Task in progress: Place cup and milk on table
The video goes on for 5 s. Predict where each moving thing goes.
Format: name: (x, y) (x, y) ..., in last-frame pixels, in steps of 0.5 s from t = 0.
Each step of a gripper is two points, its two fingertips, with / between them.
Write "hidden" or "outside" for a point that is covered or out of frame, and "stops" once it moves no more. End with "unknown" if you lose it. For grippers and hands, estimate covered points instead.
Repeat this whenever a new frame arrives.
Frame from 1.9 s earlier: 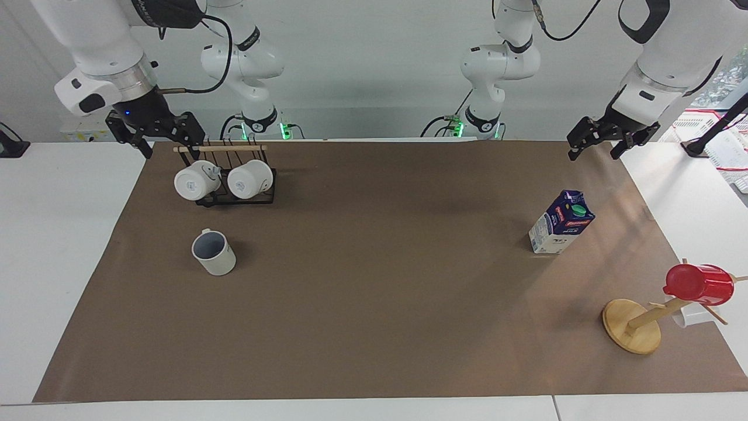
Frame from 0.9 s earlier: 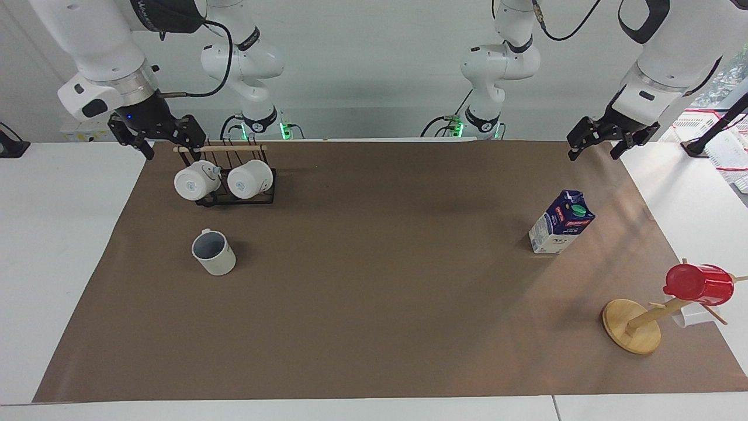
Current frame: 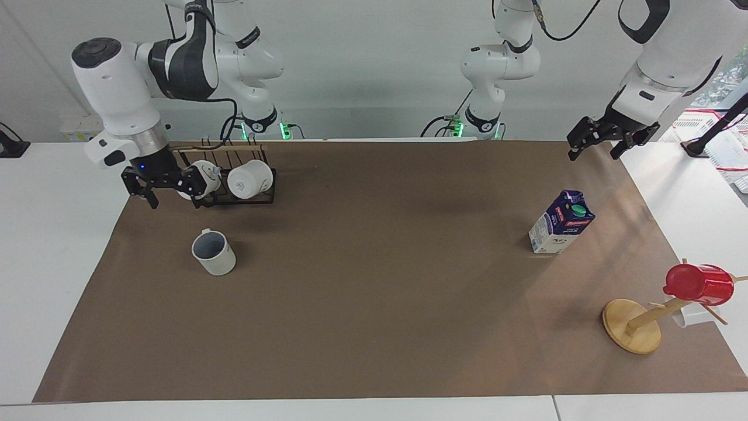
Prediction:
white mug with dark interior: (214, 253) (214, 253) (214, 253) (213, 253) (228, 250) (288, 241) (338, 236) (357, 236) stops
blue and white milk carton: (561, 223) (561, 223) (561, 223) (561, 223) (561, 223) (561, 223) (560, 225) (567, 224) (574, 219) (551, 221) (487, 226)
robot's left gripper: (574, 157)/(614, 156) (574, 157)/(614, 156) (574, 157)/(614, 156) (576, 169)/(615, 167) (568, 204)/(604, 201) (565, 214)/(599, 211) (562, 216)/(590, 213) (573, 213)/(587, 212) (585, 203)/(601, 201) (574, 202)/(590, 201) (483, 208)/(498, 205)
robot's right gripper: (157, 207)/(196, 207) (163, 249)/(200, 244) (173, 257)/(203, 251) (193, 257)/(199, 256) (195, 255)/(197, 254) (276, 246)/(278, 246) (334, 237)/(335, 237) (338, 239)/(340, 239) (346, 241)/(347, 240) (336, 243)/(353, 238) (263, 227)/(303, 223)

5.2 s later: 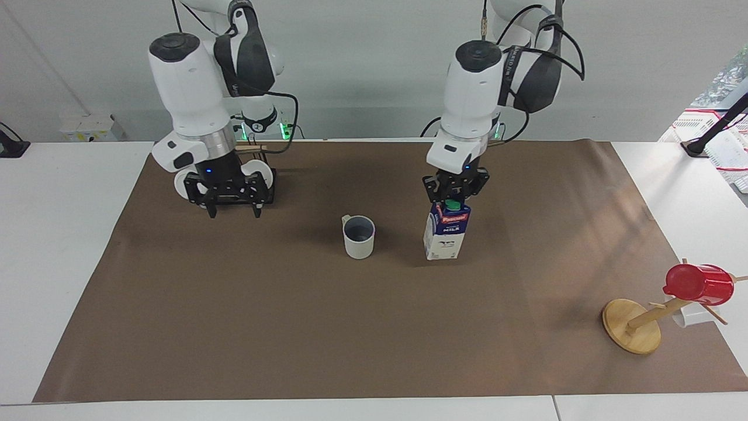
blue and white milk carton: (446, 229) (410, 229) (399, 227) stops
robot's left gripper: (443, 211)/(458, 208) (403, 214)/(418, 211) (390, 213)/(405, 210) (390, 214)/(405, 211) (389, 216)/(404, 213) (383, 213)/(417, 207) (441, 186)/(479, 179) (514, 182)/(552, 178) (573, 172)/(612, 169) (593, 158)/(632, 154) (589, 156)/(628, 154)
robot's right gripper: (215, 215)/(256, 215) (155, 168)/(197, 173) (145, 153)/(188, 159) (146, 154)/(189, 160) (144, 154)/(187, 160) (142, 153)/(184, 159) (146, 153)/(188, 159) stops

